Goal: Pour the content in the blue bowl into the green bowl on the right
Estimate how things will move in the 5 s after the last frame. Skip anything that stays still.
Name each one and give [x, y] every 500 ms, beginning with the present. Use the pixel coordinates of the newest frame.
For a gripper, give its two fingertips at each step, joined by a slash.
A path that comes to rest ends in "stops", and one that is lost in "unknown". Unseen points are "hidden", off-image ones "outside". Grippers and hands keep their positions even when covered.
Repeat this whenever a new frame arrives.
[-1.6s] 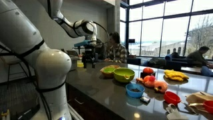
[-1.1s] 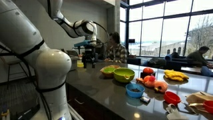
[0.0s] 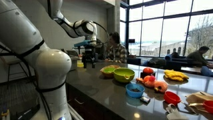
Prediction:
gripper: [93, 68]/[85, 68] [93, 68]/[85, 68] [85, 70]/[80, 69] [89, 70]/[87, 67] [101, 71]/[101, 66] [112, 78]/[112, 72] [116, 85]/[116, 77] [119, 89]/[119, 81] [121, 94]/[121, 85] [120, 91]/[117, 84] [119, 89]/[114, 83]

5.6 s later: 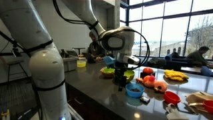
gripper: [120, 91]/[116, 83] [116, 89]/[115, 79] [115, 76]/[115, 67] [108, 76]/[108, 68] [99, 73]/[100, 67] [102, 73]/[103, 67] [108, 80]/[108, 73] [121, 79]/[119, 71] [132, 68]/[128, 61] [137, 71]/[132, 64] [136, 75]/[131, 67]

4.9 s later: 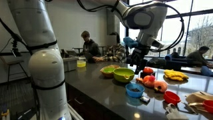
blue bowl: [135, 90] [135, 90] [135, 90] [135, 90] [135, 90] [135, 90] [135, 90] [132, 91] [132, 90] [133, 89] [133, 85]
gripper: [136, 74]/[131, 67] [134, 78]/[130, 70] [133, 80]/[129, 71] [132, 81]/[129, 72] [132, 81]/[128, 72] [132, 82]/[128, 73] [129, 101]/[127, 90] [129, 101]/[128, 93] [131, 100]/[130, 98] [135, 97]/[135, 97] [140, 93]/[139, 93]

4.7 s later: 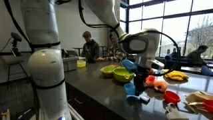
blue bowl: [133, 89] [134, 84] [134, 79] [133, 75] [132, 71] [132, 68] [135, 70] [135, 69] [133, 67] [134, 68] [135, 69]
gripper: [137, 96]/[137, 96] [140, 91]/[139, 91] [139, 85]/[139, 84] [139, 78]/[138, 78] [137, 73]/[137, 73] [139, 71]/[139, 71] [142, 72]/[141, 72] [141, 71]/[140, 71] [138, 69]/[138, 69] [141, 71]/[141, 71] [141, 71]/[141, 71]

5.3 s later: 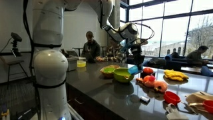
blue bowl: [135, 70] [132, 69] [129, 68] [128, 67] [128, 66] [129, 65] [129, 63] [128, 62] [130, 61] [131, 60] [132, 59]
gripper: [140, 70]/[140, 70] [138, 69]/[137, 69] [133, 67]/[132, 68] [130, 67]/[129, 67] [128, 64]/[128, 64] [128, 62]/[129, 63] [129, 58]/[129, 59] [127, 58]/[127, 58] [129, 55]/[129, 56] [129, 55]/[129, 56] [131, 53]/[131, 53]

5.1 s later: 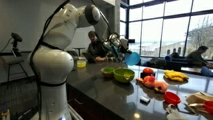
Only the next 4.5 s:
blue bowl: [132, 59] [132, 59] [128, 62] [126, 63] [127, 64] [128, 63] [130, 62] [127, 61] [127, 69] [128, 73]
gripper: [131, 53]/[131, 53] [131, 52]/[132, 53] [127, 59]/[127, 59] [127, 63]/[127, 63] [129, 66]/[129, 66] [132, 70]/[132, 70] [132, 66]/[132, 66] [129, 63]/[129, 63] [128, 73]/[128, 73] [128, 78]/[128, 78]

